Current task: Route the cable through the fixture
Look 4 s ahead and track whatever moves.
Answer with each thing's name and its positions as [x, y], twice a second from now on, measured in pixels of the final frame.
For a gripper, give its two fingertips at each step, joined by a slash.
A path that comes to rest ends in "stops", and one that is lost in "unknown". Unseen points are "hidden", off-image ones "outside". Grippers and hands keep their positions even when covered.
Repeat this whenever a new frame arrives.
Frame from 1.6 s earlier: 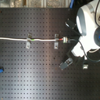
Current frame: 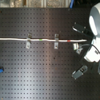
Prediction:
white cable with red and green marks: [44, 40] [42, 40] [40, 40] [39, 40] [39, 40] [39, 40] stops
robot's right gripper: [90, 72]/[91, 71] [85, 73]/[85, 72] [81, 72]/[82, 72] [79, 72]/[79, 72] [78, 72]/[79, 71] [78, 70]/[78, 70] [78, 68]/[78, 68] [78, 66]/[79, 65] [77, 68]/[78, 67]

